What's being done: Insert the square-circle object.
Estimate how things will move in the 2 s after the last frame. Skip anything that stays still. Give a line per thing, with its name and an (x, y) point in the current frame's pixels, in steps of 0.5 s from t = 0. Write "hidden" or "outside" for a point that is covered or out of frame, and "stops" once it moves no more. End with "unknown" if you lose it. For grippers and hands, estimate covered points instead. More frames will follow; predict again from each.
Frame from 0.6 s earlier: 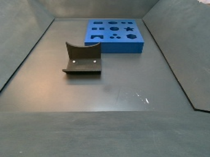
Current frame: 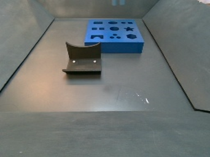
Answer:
light blue square-circle peg: (118, 1) (126, 5) (127, 8) (127, 10) (128, 13)

